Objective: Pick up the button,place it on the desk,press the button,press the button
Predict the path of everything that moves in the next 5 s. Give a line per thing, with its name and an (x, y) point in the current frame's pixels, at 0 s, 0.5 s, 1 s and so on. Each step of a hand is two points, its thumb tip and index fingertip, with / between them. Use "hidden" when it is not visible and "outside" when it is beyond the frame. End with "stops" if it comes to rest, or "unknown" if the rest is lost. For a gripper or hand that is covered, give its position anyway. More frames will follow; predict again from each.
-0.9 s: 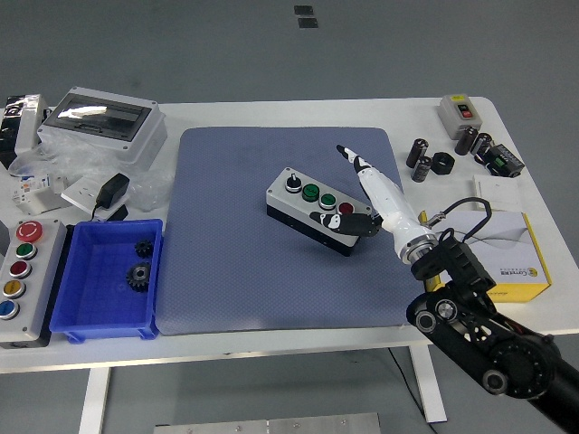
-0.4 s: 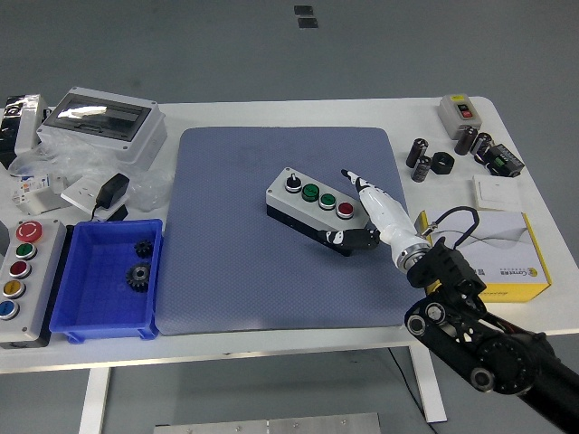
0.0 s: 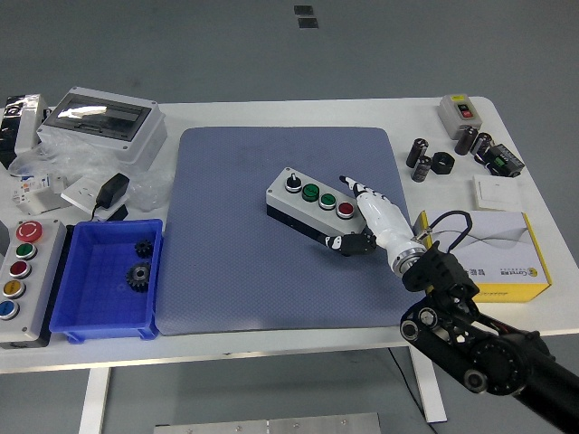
grey four-button control box: (318, 211) (318, 213) (318, 215) (300, 215) (295, 251) (300, 251) (304, 252) (312, 253) (314, 249) stops
white five-fingered robot hand: (322, 240)/(341, 178) (319, 238)/(339, 184) (318, 238)/(337, 192) (308, 240)/(318, 189) (310, 273)/(304, 220) (315, 274)/(310, 222) (320, 274)/(314, 222) (329, 273)/(321, 222) (335, 263)/(323, 210) (340, 255)/(324, 203) (350, 253)/(332, 200)

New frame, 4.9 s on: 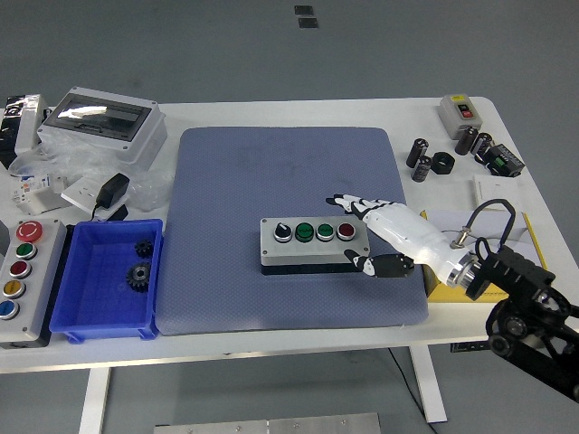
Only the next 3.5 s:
white five-fingered robot hand: (346, 252)/(327, 200) (367, 255)/(351, 202) (372, 255)/(355, 223) (366, 247)/(347, 231) (365, 245)/(347, 229) (367, 204)/(348, 185) (411, 152)/(402, 129) (429, 132)/(442, 97)

